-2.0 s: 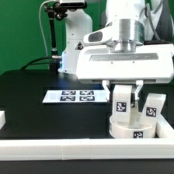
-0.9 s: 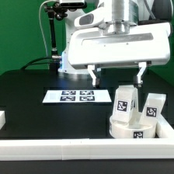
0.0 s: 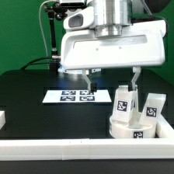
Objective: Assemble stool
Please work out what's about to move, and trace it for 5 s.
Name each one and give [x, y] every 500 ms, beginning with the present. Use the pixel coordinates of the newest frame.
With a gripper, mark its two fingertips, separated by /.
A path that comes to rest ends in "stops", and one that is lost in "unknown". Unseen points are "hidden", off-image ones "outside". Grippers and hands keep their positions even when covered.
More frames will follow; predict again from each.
white stool leg: [124, 107] [124, 107] [123, 106] [121, 106] [121, 106] [122, 107] [124, 107] [126, 108] [128, 109] [130, 110] [131, 111]
white stool leg: [130, 104] [130, 104] [130, 104] [130, 104] [130, 104] [130, 104] [130, 104] [129, 104] [129, 104] [126, 104] [124, 104]
gripper: [96, 91]/[129, 91] [101, 89]/[133, 89] [103, 95]/[135, 95] [110, 96]/[130, 96] [112, 96]/[128, 96] [112, 95]/[127, 97] [115, 95]/[125, 98] [118, 95]/[123, 99] [123, 96]/[121, 100] [127, 97]/[120, 100] [131, 97]/[122, 101]

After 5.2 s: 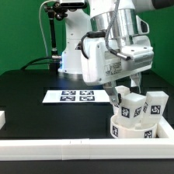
gripper: [132, 96]/[121, 101] [133, 88]/[120, 95] [128, 91]/[124, 97] [123, 90]/[135, 94] [117, 91]/[138, 93] [111, 92]/[142, 91] [109, 93]/[142, 90] [114, 94]/[142, 91] [113, 98]/[136, 94] [112, 104]/[136, 99] [116, 103]/[132, 100]

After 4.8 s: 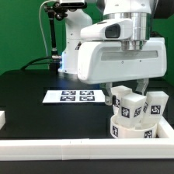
white stool leg: [131, 111] [128, 112] [127, 112] [124, 113] [122, 113] [123, 112] [125, 111] [125, 111] [124, 112] stops
round white stool seat: [134, 127] [130, 128] [130, 128] [130, 128] [131, 128] [133, 128] stops
gripper: [114, 104]/[135, 100] [117, 103]/[130, 101] [116, 102]/[131, 101] [113, 102]/[130, 103] [116, 102]/[132, 103] [123, 101]/[134, 103] [128, 100]/[134, 104] [132, 101]/[131, 104] [132, 100]/[129, 104] [130, 90]/[132, 93] [124, 90]/[138, 93]

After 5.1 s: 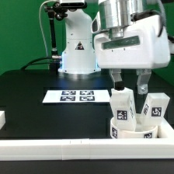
white stool leg: [155, 110] [155, 110] [155, 110] [155, 110] [155, 110] [154, 110] [153, 111] [152, 111] stops
round white stool seat: [134, 129] [134, 129] [134, 129] [134, 129] [134, 129] [134, 129] [133, 129] [131, 129] stops
gripper: [121, 90]/[140, 93] [116, 90]/[146, 90] [110, 91]/[144, 90] [110, 90]/[141, 88] [111, 91]/[135, 88] [116, 95]/[131, 91] [116, 102]/[132, 96] [118, 105]/[134, 99] [121, 104]/[129, 101] [119, 104]/[131, 101] [115, 103]/[132, 103]

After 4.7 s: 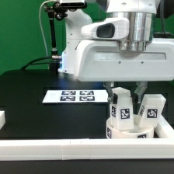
white stool leg: [122, 113] [124, 113] [125, 114] [127, 114] [131, 115] [134, 115] [137, 116] [142, 115] [147, 114] [149, 114] [150, 114]
white stool leg: [121, 105] [121, 105] [121, 106] [122, 106] [123, 106] [123, 106] [122, 107] [117, 108] [116, 109] stops
white stool leg: [151, 111] [151, 111] [152, 111] [153, 111] [155, 110] [156, 110] [154, 109] [148, 106] [142, 104] [139, 104] [138, 104]
round white stool seat: [130, 129] [130, 129] [132, 129] [133, 129] [134, 129] [135, 129] [135, 129] [134, 128] stops
gripper: [117, 103]/[131, 102] [116, 103]/[133, 104] [117, 102]/[134, 104] [120, 102]/[132, 105] [124, 102]/[132, 106] [128, 102]/[132, 106] [136, 102]/[131, 106] [142, 101]/[136, 106] [148, 100]/[141, 105] [150, 100]/[143, 105] [153, 93]/[144, 101]

